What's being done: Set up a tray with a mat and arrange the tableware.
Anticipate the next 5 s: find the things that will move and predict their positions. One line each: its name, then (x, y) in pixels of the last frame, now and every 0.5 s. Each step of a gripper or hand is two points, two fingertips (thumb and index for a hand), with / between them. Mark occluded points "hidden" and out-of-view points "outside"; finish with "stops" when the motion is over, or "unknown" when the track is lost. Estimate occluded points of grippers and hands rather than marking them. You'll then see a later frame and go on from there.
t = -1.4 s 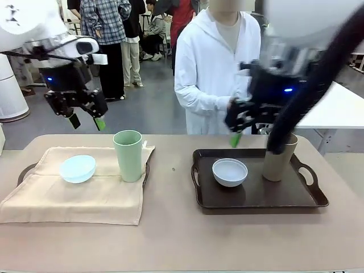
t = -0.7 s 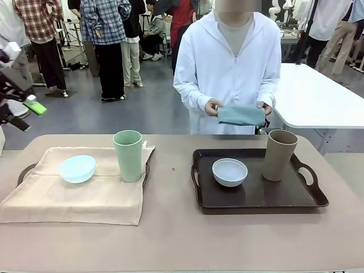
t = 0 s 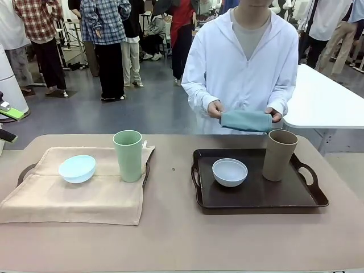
teal cloth mat: (246, 121) (242, 119) (239, 117) (237, 114) (240, 109) (240, 111) (238, 112) (236, 111) (237, 112) (239, 114) (242, 113)
hand on the left: (223, 111)/(223, 116) (219, 109)/(219, 114) (216, 107)/(216, 112) (213, 106)/(214, 111) (218, 115)/(219, 122) (230, 101)/(232, 109) (236, 87)/(237, 94) (238, 85)/(235, 93) (236, 87)/(234, 94) (233, 90)/(232, 95) (225, 93)/(225, 98)
hand on the right: (266, 112)/(271, 117) (262, 109)/(267, 115) (259, 106)/(263, 113) (256, 102)/(261, 109) (252, 89)/(258, 95) (244, 86)/(249, 91) (240, 86)/(245, 91) (239, 85)/(245, 90) (237, 87)/(244, 91) (239, 89)/(245, 93) (254, 93)/(260, 97)
robot's left gripper: (21, 119)/(15, 140) outside outside outside outside outside (4, 103)/(2, 134) (84, 136)/(64, 155) (134, 150)/(108, 161) (136, 150)/(110, 162) (171, 149)/(144, 156)
robot's right gripper: outside outside outside outside outside outside outside outside outside outside (355, 123)/outside

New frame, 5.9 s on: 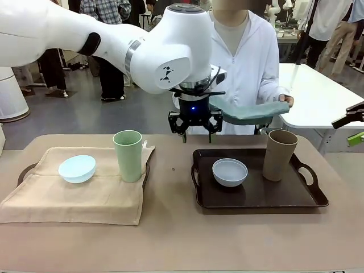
teal cloth mat: (246, 111) (230, 111) (232, 109) (237, 108) (237, 109) (237, 111) (237, 112) (238, 114) (238, 115) (241, 101) (243, 91)
hand on the left: (212, 97)/(212, 102) (222, 66)/(223, 70) (232, 68)/(230, 72) (241, 71)/(235, 74) (234, 70)/(231, 74) (243, 76)/(242, 81) (244, 79)/(244, 84) (243, 81)/(244, 86) (242, 82)/(244, 87) (245, 59)/(245, 65) (249, 41)/(246, 48)
hand on the right: (282, 100)/(286, 104) (261, 101)/(263, 109) (248, 84)/(248, 90) (242, 76)/(242, 82) (248, 79)/(247, 84) (251, 79)/(249, 84) (251, 79)/(249, 85) (249, 80)/(249, 87) (248, 81)/(249, 88) (252, 57)/(252, 64) (257, 41)/(254, 47)
robot's left gripper: (209, 141)/(186, 141) (210, 142)/(186, 142) (213, 148)/(190, 147) (219, 154)/(197, 153) (222, 153)/(201, 153) (223, 154)/(201, 154) (222, 159)/(201, 158) (220, 169)/(198, 167) (218, 167)/(198, 165) (217, 167)/(200, 166) (217, 168)/(206, 168)
robot's right gripper: (335, 127)/(349, 142) (335, 126)/(349, 141) (324, 135)/(338, 150) (307, 138)/(319, 153) (296, 148)/(307, 165) (296, 149)/(307, 165) (291, 153)/(301, 168) (282, 154)/(291, 169) (277, 155)/(285, 171) (270, 156)/(277, 172) (268, 159)/(274, 172)

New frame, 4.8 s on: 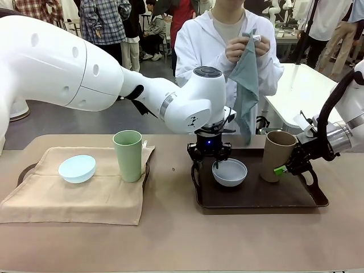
pale grey bowl: (230, 172) (228, 169) (225, 169) (233, 150) (244, 131) (248, 129) stops
tall brown cup: (278, 156) (278, 156) (283, 152) (300, 131) (309, 115) (311, 111) stops
teal cloth mat: (245, 89) (241, 94) (242, 95) (243, 97) (242, 96) (242, 111) (251, 142) (264, 168) (259, 185) stops
hand on the left: (249, 39)/(246, 46) (249, 44)/(245, 51) (242, 49)/(238, 55) (210, 56)/(208, 61) (194, 60)/(192, 65) (195, 82)/(192, 87) (198, 127)/(198, 135) (200, 171)/(202, 179) (193, 164)/(188, 176) (192, 144)/(186, 153) (191, 135)/(187, 139)
hand on the right: (257, 38)/(254, 44) (258, 47)/(254, 52) (262, 49)/(260, 56) (279, 53)/(276, 58) (301, 51)/(295, 57) (304, 77)/(299, 83) (313, 129)/(315, 138) (338, 173)/(348, 176) (318, 167)/(324, 178) (283, 144)/(292, 149) (273, 134)/(276, 137)
robot's left gripper: (213, 167)/(207, 167) (214, 169)/(210, 169) (211, 168)/(210, 168) (216, 145)/(215, 145) (227, 127)/(225, 127) stops
robot's right gripper: (268, 164)/(269, 167) (268, 162)/(272, 170) (271, 157)/(277, 170) (289, 132)/(300, 147) (295, 116)/(307, 132) stops

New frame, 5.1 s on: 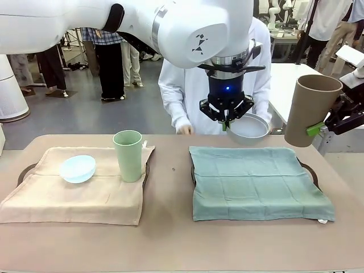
pale grey bowl: (248, 130) (245, 135) (233, 153) (229, 160) (227, 164) (226, 168) stops
tall brown cup: (311, 110) (309, 117) (297, 143) (286, 153) (283, 158) (282, 162) stops
robot's left gripper: (227, 128)/(226, 128) (225, 132)/(224, 132) (216, 155)/(214, 155) (213, 159)/(212, 159) (211, 166)/(210, 166) (216, 167)/(205, 168) (224, 161)/(202, 165) (223, 153)/(197, 157) (211, 132)/(179, 133) (188, 119)/(152, 114) (189, 120)/(153, 115)
robot's right gripper: (295, 116)/(307, 132) (295, 120)/(307, 136) (283, 150)/(294, 167) (273, 155)/(282, 172) (271, 161)/(280, 177) (271, 162)/(281, 179) (281, 163)/(291, 180) (306, 152)/(311, 166) (342, 139)/(335, 152) (349, 120)/(330, 131) (347, 121)/(329, 132)

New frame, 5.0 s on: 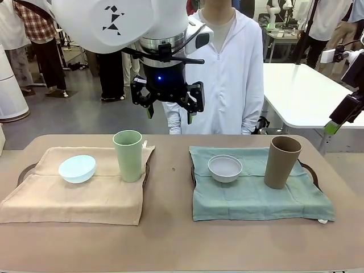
robot's left gripper: (189, 120)/(153, 115) (189, 120)/(153, 115) (189, 120)/(153, 115) (161, 116)/(126, 114) (90, 119)/(58, 126) (30, 134)/outside (27, 133)/outside outside outside outside outside
robot's right gripper: (347, 121)/(329, 132) (347, 121)/(328, 132) (348, 121)/(329, 132) (360, 125)/(340, 133) outside outside outside outside outside outside outside

